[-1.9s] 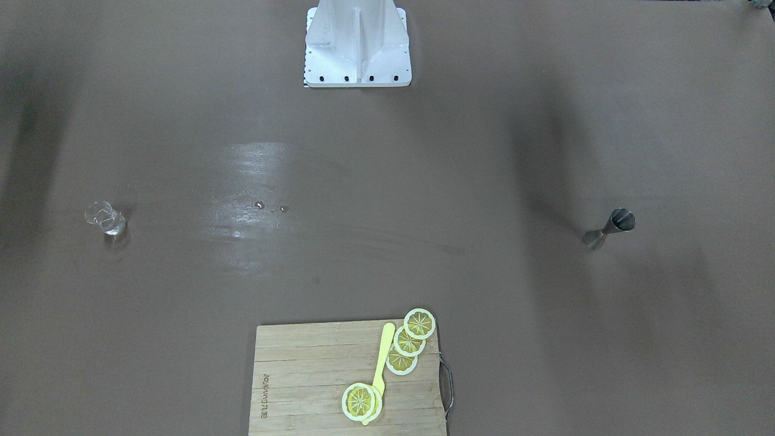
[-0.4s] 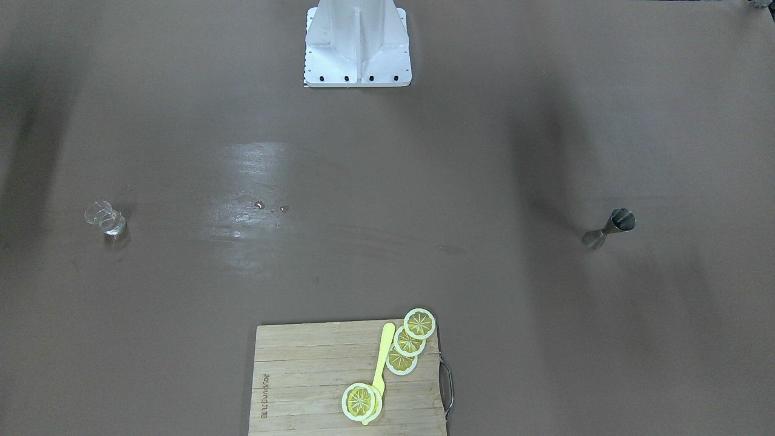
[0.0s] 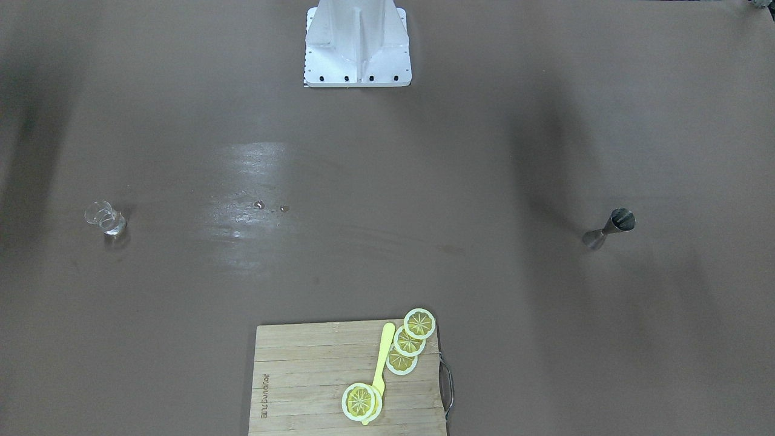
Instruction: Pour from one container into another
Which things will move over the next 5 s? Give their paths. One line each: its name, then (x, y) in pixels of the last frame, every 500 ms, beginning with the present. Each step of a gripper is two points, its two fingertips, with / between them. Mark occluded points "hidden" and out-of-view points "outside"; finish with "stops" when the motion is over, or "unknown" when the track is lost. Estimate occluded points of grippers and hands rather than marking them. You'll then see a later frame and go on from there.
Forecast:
robot's left gripper: outside outside outside outside outside outside/(734, 183) outside/(710, 193) (728, 206)/(663, 198) (707, 190)/(647, 186) (688, 168)/(634, 165) (676, 160)/(625, 160)

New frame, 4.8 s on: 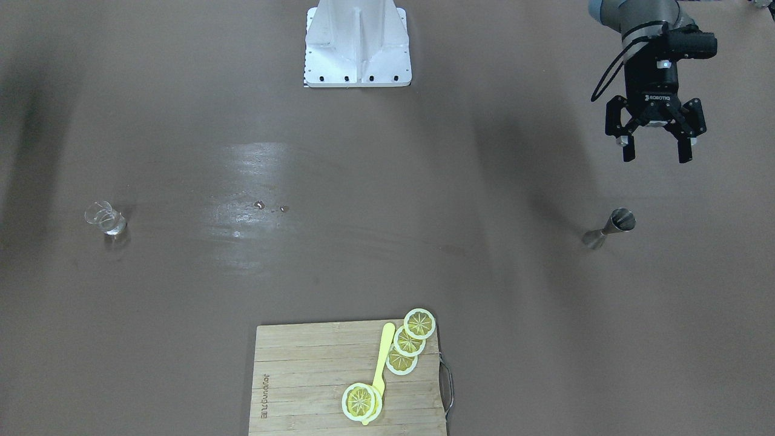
robot's left gripper: (683, 162)/(631, 161) (666, 151)/(618, 152) (667, 146)/(623, 150) (663, 152)/(621, 159) (645, 159)/(604, 167) (633, 172)/(593, 181) (629, 190)/(591, 202) (627, 203)/(591, 216) (626, 214)/(590, 228) (630, 226)/(596, 242) (629, 229)/(595, 246)
robot's right gripper: outside outside outside (10, 171)/outside (10, 182)/outside (11, 186)/outside (29, 190)/outside (66, 189)/(33, 227) (98, 185)/(68, 222) (99, 193)/(70, 229) (105, 193)/(76, 229)

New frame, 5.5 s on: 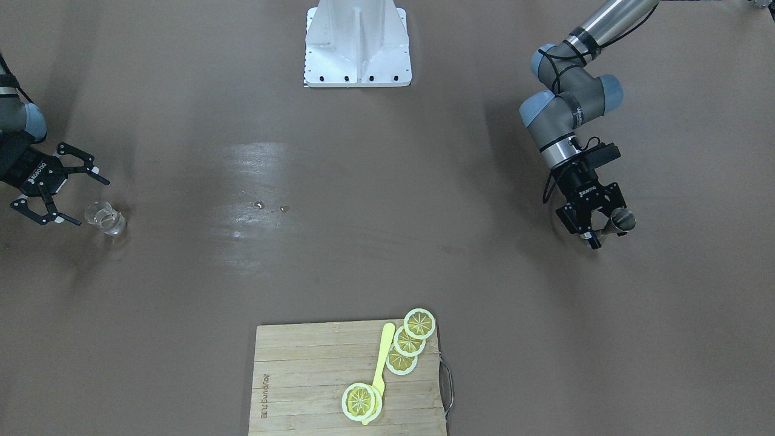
small clear glass measuring cup: (107, 219) (107, 219) (107, 219) (107, 219) (107, 218) (110, 216) (113, 214) (124, 211) (134, 208) (156, 205) (176, 200)
steel double-cone jigger: (609, 228) (607, 228) (606, 228) (602, 223) (587, 219) (556, 218) (524, 218) (487, 217) (450, 216) (419, 213) (392, 209)
robot's left gripper: (623, 234)/(597, 248) (615, 241)/(603, 247) (613, 241)/(604, 245) (609, 237)/(601, 241) (598, 232)/(589, 235) (563, 232)/(553, 235) (533, 233)/(522, 235) (496, 230)/(484, 229) (460, 233)/(449, 230) (419, 234)/(410, 229) (388, 222)/(382, 214)
robot's right gripper: (108, 185)/(80, 222) (115, 192)/(87, 228) (123, 199)/(95, 234) (126, 200)/(99, 235) (126, 203)/(102, 234) (125, 210)/(110, 229) (127, 208)/(113, 227) (131, 204)/(118, 224) (151, 205)/(137, 226) (179, 199)/(164, 222) (194, 195)/(180, 219)

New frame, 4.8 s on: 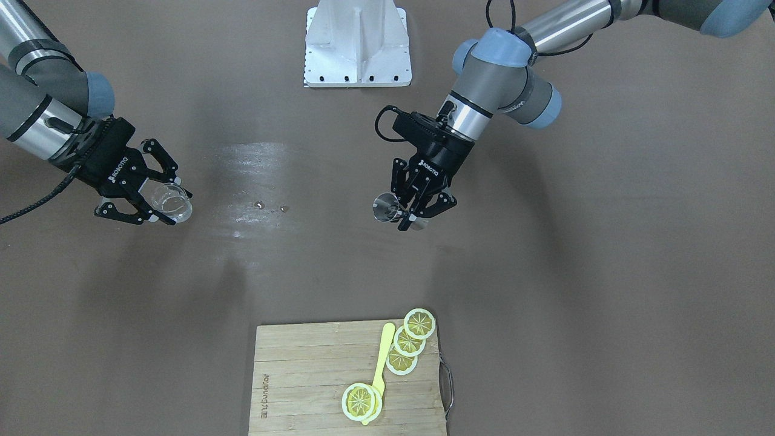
small clear glass measuring cup: (171, 202) (186, 194) (201, 186) (225, 172) (247, 160) (259, 152) (270, 144) (275, 139) (277, 135) (278, 131) (279, 129)
steel double-cone jigger: (398, 212) (380, 203) (361, 194) (344, 190) (328, 186) (319, 177) (310, 167) (306, 163) stops
robot's left gripper: (398, 228)/(391, 221) (379, 213)/(375, 205) (361, 211)/(358, 202) (340, 213)/(338, 204) (325, 204)/(324, 195) (312, 190)/(310, 182) (303, 181)/(302, 172) stops
robot's right gripper: (190, 199)/(175, 222) (199, 190)/(186, 213) (215, 183)/(203, 206) (244, 169)/(232, 192) (258, 159)/(247, 182) (269, 154)/(261, 177) (275, 145)/(266, 167) (275, 138)/(266, 160) (277, 132)/(268, 155) (278, 129)/(269, 151) (278, 125)/(270, 147)

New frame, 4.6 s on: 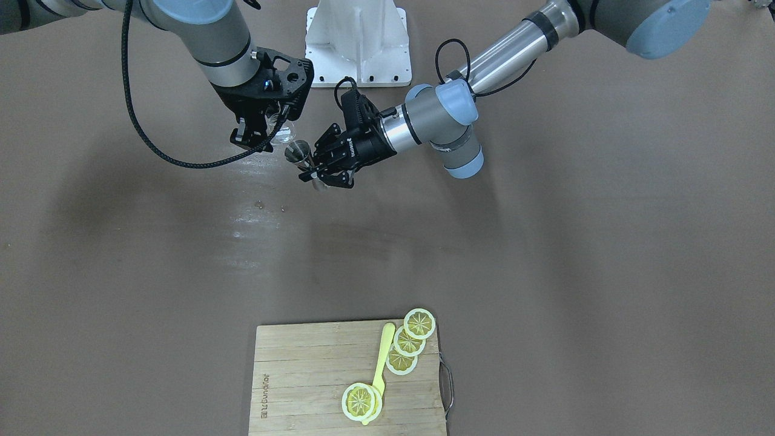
small clear glass measuring cup: (279, 131) (279, 129) (279, 127) (281, 127) (284, 130) (287, 133) (286, 134) (280, 132) (274, 130) (249, 134) (197, 143)
steel double-cone jigger: (305, 162) (305, 162) (305, 162) (306, 162) (308, 161) (308, 160) (308, 160) (308, 159) (309, 159) (319, 159) (344, 159)
robot's left gripper: (301, 178)/(300, 169) (301, 178)/(300, 169) (300, 178)/(299, 169) (302, 176)/(301, 168) (302, 175)/(301, 166) (302, 174)/(301, 166) (302, 174)/(301, 165) (301, 174)/(301, 165) (301, 173)/(300, 165) (305, 173)/(304, 165) (319, 173)/(317, 164)
robot's right gripper: (278, 128)/(269, 151) (278, 124)/(270, 147) (276, 121)/(268, 143) (275, 122)/(266, 145) (278, 129)/(269, 151) (278, 130)/(270, 152) (276, 128)/(268, 150) (277, 135)/(270, 157) (283, 138)/(276, 160) (255, 125)/(246, 147) (215, 126)/(205, 148)

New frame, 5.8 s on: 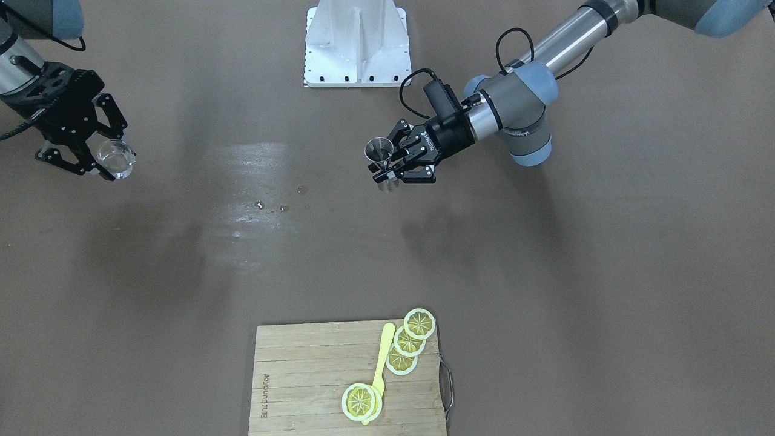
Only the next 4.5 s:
small clear glass measuring cup: (115, 159) (80, 168) (46, 177) (30, 189) (31, 202) (43, 215) (74, 223) (77, 222) (80, 222) (84, 222)
steel double-cone jigger: (383, 160) (435, 167) (487, 174) (526, 179) (553, 183) (573, 190) (575, 203) (575, 210) (577, 213) (579, 215)
robot's left gripper: (372, 180)/(369, 171) (422, 176)/(415, 168) (483, 186)/(473, 181) (528, 208)/(516, 205) (561, 211)/(549, 210) (576, 208)/(565, 208) (575, 224)/(565, 224) (576, 230)/(566, 231) (580, 233)/(570, 235) (580, 234)/(570, 236)
robot's right gripper: (132, 157)/(115, 177) (86, 173)/(66, 192) (57, 181)/(37, 199) (42, 179)/(23, 197) (43, 198)/(22, 216) (68, 217)/(48, 235) (89, 219)/(71, 237) (93, 218)/(75, 236) (97, 220)/(80, 238) (101, 211)/(71, 240)

